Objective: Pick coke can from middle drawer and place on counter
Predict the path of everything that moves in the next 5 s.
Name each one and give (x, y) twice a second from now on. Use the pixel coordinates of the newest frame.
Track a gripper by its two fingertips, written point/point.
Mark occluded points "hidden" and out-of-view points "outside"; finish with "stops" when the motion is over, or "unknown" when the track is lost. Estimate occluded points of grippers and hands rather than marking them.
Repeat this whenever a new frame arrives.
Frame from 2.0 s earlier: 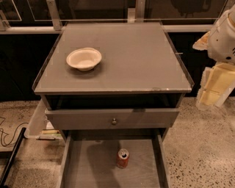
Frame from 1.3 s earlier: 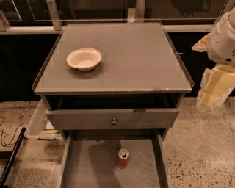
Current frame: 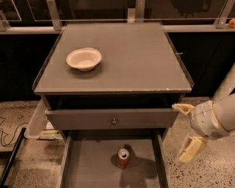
white robot gripper with yellow fingers: (172, 106)/(179, 163) (169, 111)/(176, 165) (164, 120)/(165, 171) (160, 128)/(158, 175) (156, 134)/(152, 177) (151, 137)/(147, 179) (146, 141)/(141, 181) (138, 140)/(134, 180) (130, 140)/(127, 180) (127, 143)/(124, 181) (125, 146)/(122, 177)

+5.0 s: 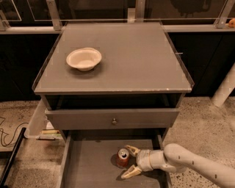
red coke can: (123, 159) (122, 160) (122, 160) (122, 158) (124, 160) (128, 155) (131, 151) (136, 131) (146, 108) (145, 102) (142, 84)
white robot gripper with yellow fingers: (125, 146)/(122, 177) (124, 151)/(120, 170) (123, 152)/(120, 169) (124, 151)/(121, 167) (126, 152)/(122, 169) (129, 147)/(125, 164) (132, 141)/(129, 160) (137, 121)/(134, 142) (149, 97)/(144, 120) (148, 90)/(143, 113) (146, 70)/(141, 95)

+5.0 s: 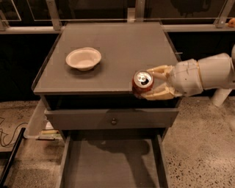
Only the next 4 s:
red coke can: (142, 84) (140, 65) (139, 49) (138, 50) (136, 52) (133, 55) (131, 57) (131, 58) (130, 59)
white robot gripper with yellow fingers: (146, 70)/(141, 95) (147, 51)/(139, 75) (148, 37)/(137, 58) (145, 39)/(134, 57) (142, 43)/(132, 57) (139, 46)/(129, 59) (137, 48)/(128, 61) (137, 48)/(128, 62) (137, 49)/(127, 64)

